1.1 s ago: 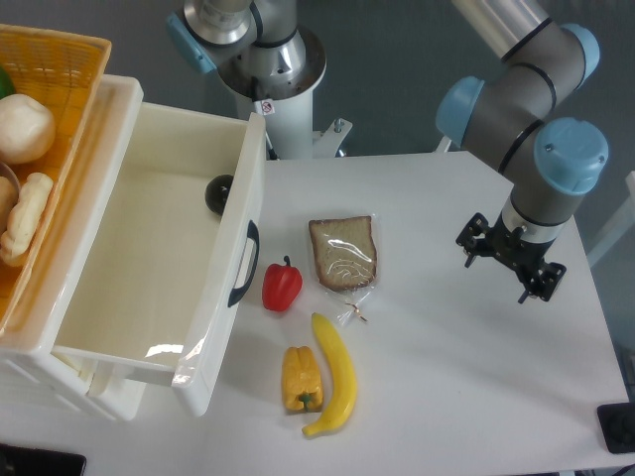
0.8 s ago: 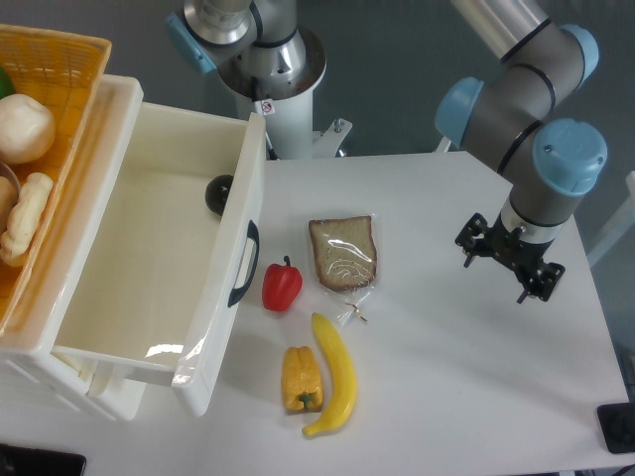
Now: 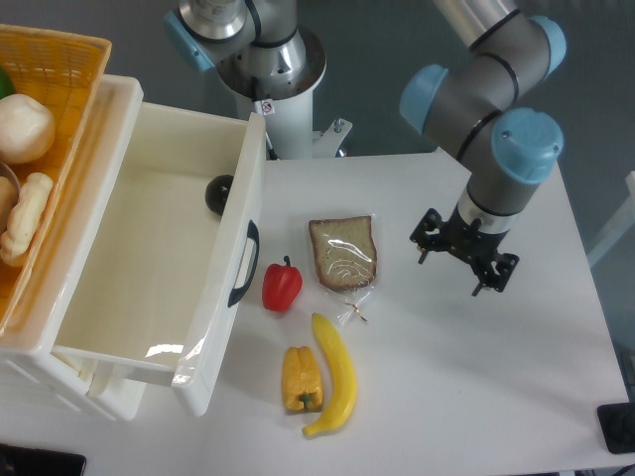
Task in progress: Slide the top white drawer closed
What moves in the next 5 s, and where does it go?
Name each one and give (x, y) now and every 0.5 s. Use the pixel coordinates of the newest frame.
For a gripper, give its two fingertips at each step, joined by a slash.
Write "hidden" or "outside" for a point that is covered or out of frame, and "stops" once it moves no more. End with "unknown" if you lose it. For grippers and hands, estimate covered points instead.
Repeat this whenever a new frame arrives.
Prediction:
top white drawer: (164, 248) (164, 248) (164, 248) (164, 248) (159, 247) (150, 245) (131, 242) (114, 240) (97, 237) (87, 236) (87, 236)
black ball: (222, 194) (222, 194) (222, 194) (222, 194) (217, 192) (206, 188) (180, 185) (156, 182) (139, 179) hidden hidden
gripper: (473, 290)/(424, 260) (417, 296)/(369, 273) (321, 287)/(321, 287) (287, 270)/(287, 270) (255, 261)/(255, 261) (245, 255)/(245, 255) (215, 251)/(215, 251) (193, 251)/(193, 251) (163, 247)/(163, 247) (152, 247)/(151, 246) (283, 280)/(228, 247)

